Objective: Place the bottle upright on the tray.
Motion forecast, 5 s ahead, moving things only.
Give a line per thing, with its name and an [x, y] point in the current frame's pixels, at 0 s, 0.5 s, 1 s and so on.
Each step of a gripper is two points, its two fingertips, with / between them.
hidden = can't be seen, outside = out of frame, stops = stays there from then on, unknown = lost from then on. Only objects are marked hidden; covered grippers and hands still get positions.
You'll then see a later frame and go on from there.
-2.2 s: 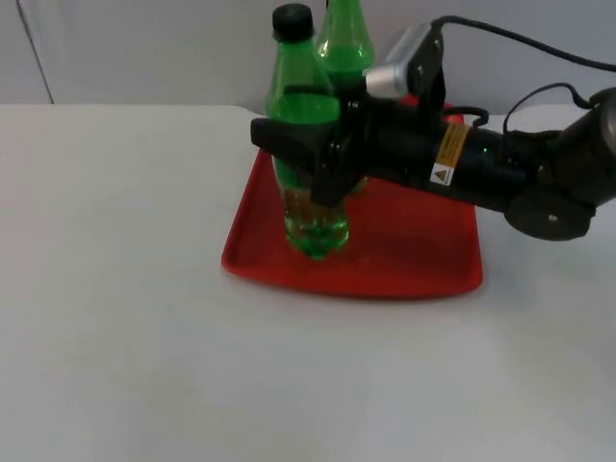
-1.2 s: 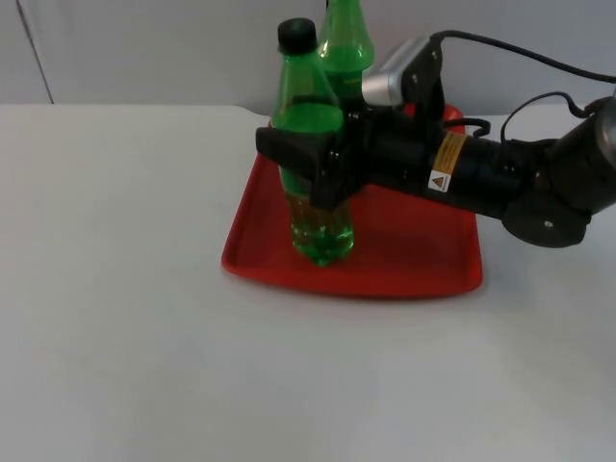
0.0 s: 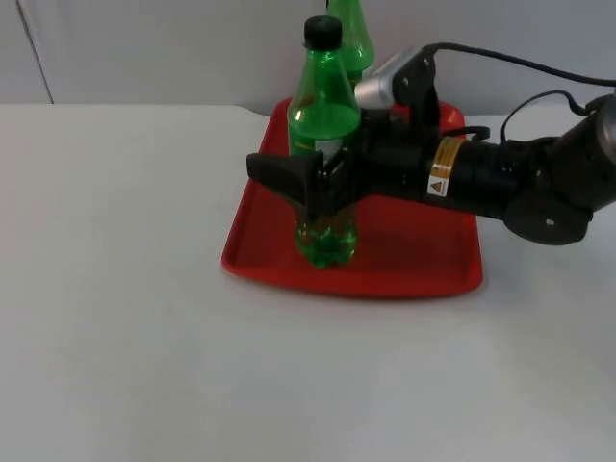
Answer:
robot's right gripper: [258, 162]/[302, 125] [265, 160]/[310, 123] [272, 182]/[314, 143] [295, 185]/[339, 147] [318, 174]/[366, 141] [338, 155]/[389, 121] outside outside outside outside outside

